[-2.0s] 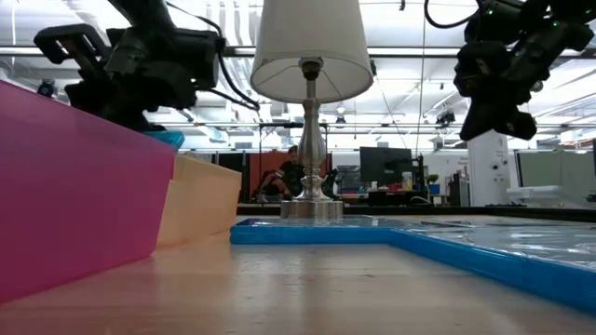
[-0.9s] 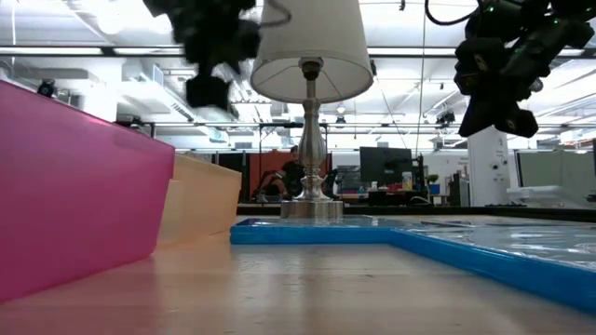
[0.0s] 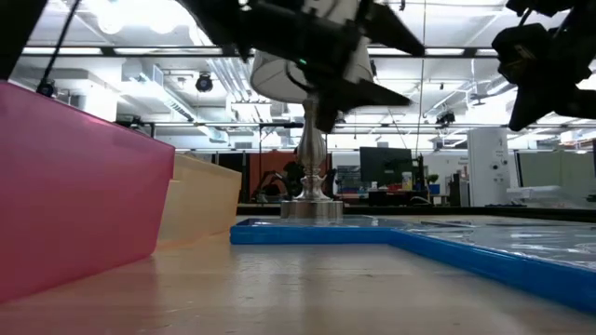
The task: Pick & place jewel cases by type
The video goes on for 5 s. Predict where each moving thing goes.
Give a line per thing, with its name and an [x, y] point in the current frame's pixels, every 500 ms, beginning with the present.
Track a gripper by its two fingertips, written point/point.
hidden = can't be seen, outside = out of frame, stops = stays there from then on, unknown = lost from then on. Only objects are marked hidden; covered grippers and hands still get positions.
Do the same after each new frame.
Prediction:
robot's left gripper: [416, 103]/[431, 58] [424, 124]/[455, 94] [419, 135]/[430, 126] [421, 146]/[421, 146] [439, 170]/[439, 170] [429, 184]/[429, 184] [405, 147]/[405, 147] [455, 172]/[455, 172] [438, 193]/[438, 193] [429, 208]/[429, 208] [440, 229]/[440, 229]
robot's right gripper: [513, 130]/[513, 130] [513, 131]/[513, 132] [513, 133]/[513, 133] [511, 133]/[512, 133] [520, 161]/[520, 161] [525, 171]/[525, 171] [525, 176]/[525, 176] [528, 177]/[528, 177] [528, 177]/[528, 177] [529, 178]/[529, 178] [543, 189]/[543, 189]

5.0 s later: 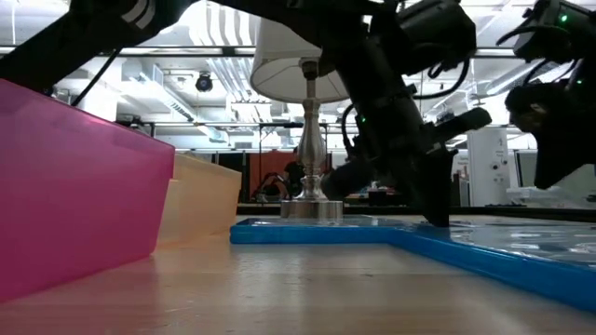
clear jewel case with black insert: [495, 223] [495, 223] [495, 223] [495, 223] [496, 223] [497, 223] [500, 219] [507, 205] [510, 195] [505, 186] [496, 179]
robot's left gripper: [440, 229]/[440, 229] [438, 231]/[438, 231] [441, 230]/[441, 230] [442, 229]/[442, 229] [449, 236]/[449, 236] stops
robot's right gripper: [543, 189]/[543, 189] [557, 215]/[558, 215] [535, 204]/[548, 212] [524, 204]/[550, 219] [532, 212]/[561, 226] [520, 211]/[548, 227] [502, 194]/[527, 213] [487, 163]/[510, 183] [494, 153]/[517, 174] [485, 132]/[506, 155] [476, 124]/[498, 148]

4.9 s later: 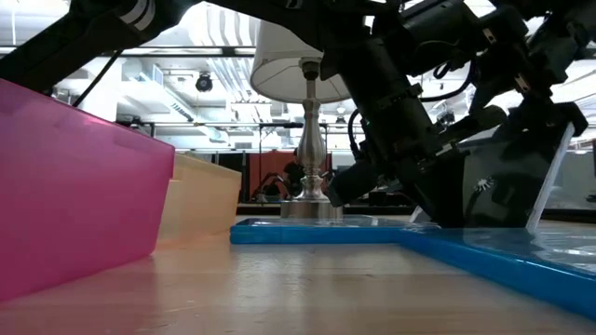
robot's left gripper: [449, 238]/[449, 238] [448, 238]/[448, 238] [448, 238]/[448, 238] [446, 238]/[446, 238] [449, 237]/[449, 237] [450, 237]/[450, 237] [451, 236]/[451, 236] [463, 209]/[468, 206] [429, 156]/[455, 142] [404, 51]/[424, 32] outside
robot's right gripper: [474, 120]/[494, 144] [471, 121]/[492, 145] [462, 118]/[486, 141] [458, 123]/[483, 146] [469, 132]/[494, 154] [496, 141]/[507, 151] [499, 143]/[503, 147] [501, 140]/[503, 142] [501, 139]/[503, 141] [475, 95]/[477, 97] outside/[444, 0]

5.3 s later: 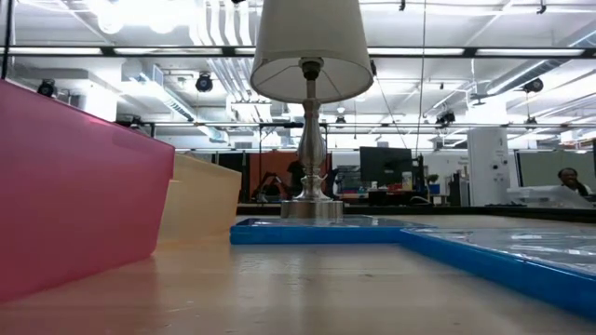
clear jewel case with black insert: hidden hidden hidden hidden hidden [34, 38] [38, 69] [37, 88] [34, 98] hidden hidden
robot's right gripper: outside outside outside outside outside outside [11, 35]/[16, 43] outside outside/[13, 87] outside/[39, 115] [21, 1]/[82, 109]

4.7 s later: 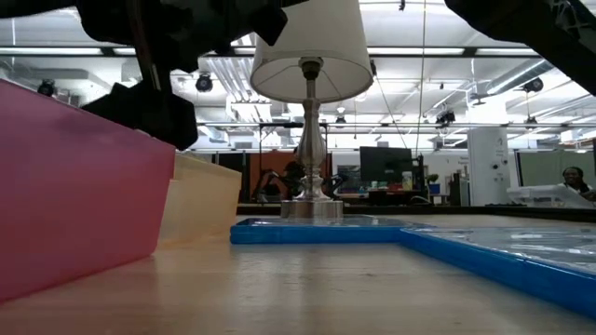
robot's left gripper: outside outside outside outside outside [546, 8]/outside [542, 20]/outside outside outside outside outside
robot's right gripper: outside/[56, 128] outside/[116, 69] outside outside outside outside outside outside outside outside outside

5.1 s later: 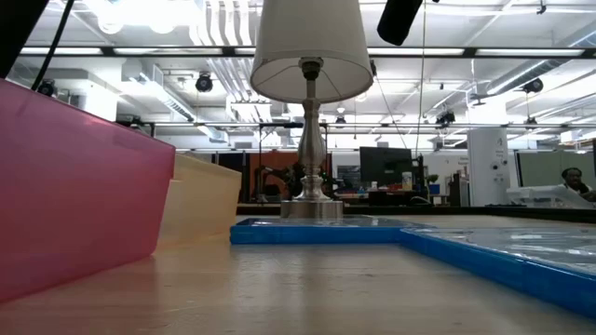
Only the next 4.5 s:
blue Blu-ray case: [531, 252] [527, 253] [517, 254] [508, 255] stops
slim dark jewel case: hidden hidden hidden [540, 225] [506, 224] [495, 223] stops
robot's left gripper: outside outside outside outside outside outside [418, 101]/[440, 79] [421, 123]/[436, 102] stops
robot's right gripper: outside outside outside outside [563, 246]/[563, 246] [538, 174]/[538, 174] [524, 110]/[524, 110] [525, 82]/[525, 83] [564, 129]/[564, 129] [544, 112]/[544, 112]

